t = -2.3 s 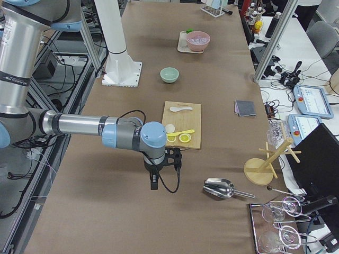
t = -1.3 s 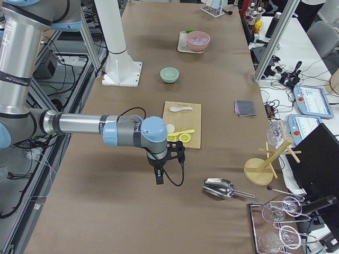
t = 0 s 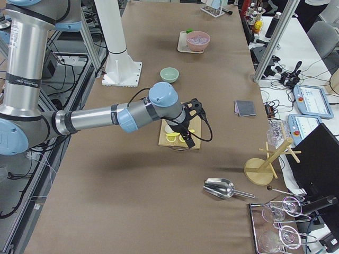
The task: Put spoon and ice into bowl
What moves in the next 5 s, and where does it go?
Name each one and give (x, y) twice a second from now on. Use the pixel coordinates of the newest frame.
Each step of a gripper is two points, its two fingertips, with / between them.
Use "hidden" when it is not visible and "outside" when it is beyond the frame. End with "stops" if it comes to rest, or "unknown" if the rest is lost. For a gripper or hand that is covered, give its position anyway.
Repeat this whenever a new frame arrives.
robot's left gripper: outside outside (201, 14)/(196, 18) (200, 26)/(196, 30) (196, 34)/(191, 38) (194, 36)/(190, 39) (193, 36)/(189, 39) (193, 36)/(189, 40) (192, 37)/(189, 41) stops
robot's right gripper: (183, 129)/(192, 145) (187, 109)/(192, 124) (187, 99)/(189, 113) (185, 94)/(186, 107) stops

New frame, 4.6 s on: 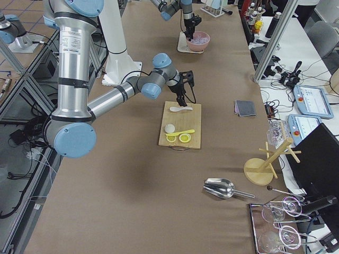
robot's left gripper: (191, 39)/(189, 41) (191, 39)/(189, 41) (192, 35)/(191, 36) (195, 34)/(194, 35) (188, 47)/(187, 48) (174, 61)/(173, 62) (168, 67)/(168, 68) (168, 67)/(167, 70) (174, 56)/(172, 59) (193, 26)/(189, 32) outside/(195, 5)
robot's right gripper: (185, 93)/(186, 106) (185, 93)/(186, 106) (185, 93)/(186, 105) (185, 94)/(186, 106) (186, 96)/(187, 108) (189, 97)/(190, 109) (190, 97)/(191, 108) (190, 96)/(191, 108) (190, 98)/(190, 109) (189, 100)/(190, 111) (186, 102)/(187, 112)

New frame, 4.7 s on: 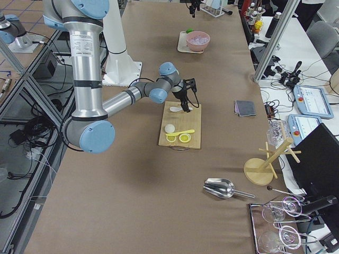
white spoon: (180, 109) (180, 109) (180, 109) (180, 109) (181, 106) (181, 100) (182, 94) (176, 80) (174, 78) (172, 78) (170, 78)
robot's left gripper: (198, 11)/(193, 17) outside stops
robot's right gripper: (187, 101)/(189, 112) (184, 103)/(186, 112) (183, 105)/(184, 112) (182, 106)/(183, 112) (182, 107)/(183, 112) (183, 105)/(184, 107) (185, 94)/(184, 96) (179, 81)/(178, 82) (172, 75)/(171, 77) (171, 74)/(170, 76) (175, 67)/(171, 74)

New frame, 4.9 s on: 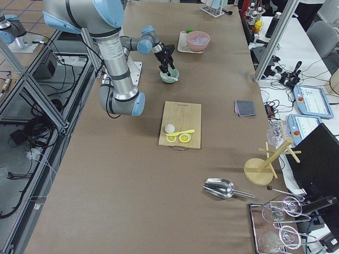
robot's left gripper: outside/(195, 0) outside/(194, 0) outside outside stops
robot's right gripper: (174, 70)/(170, 76) (184, 65)/(182, 73) (198, 75)/(199, 83) (205, 101)/(212, 111) (202, 137)/(207, 153) (190, 164)/(193, 182) (185, 169)/(186, 187) (180, 166)/(182, 185) (172, 171)/(173, 190) stops

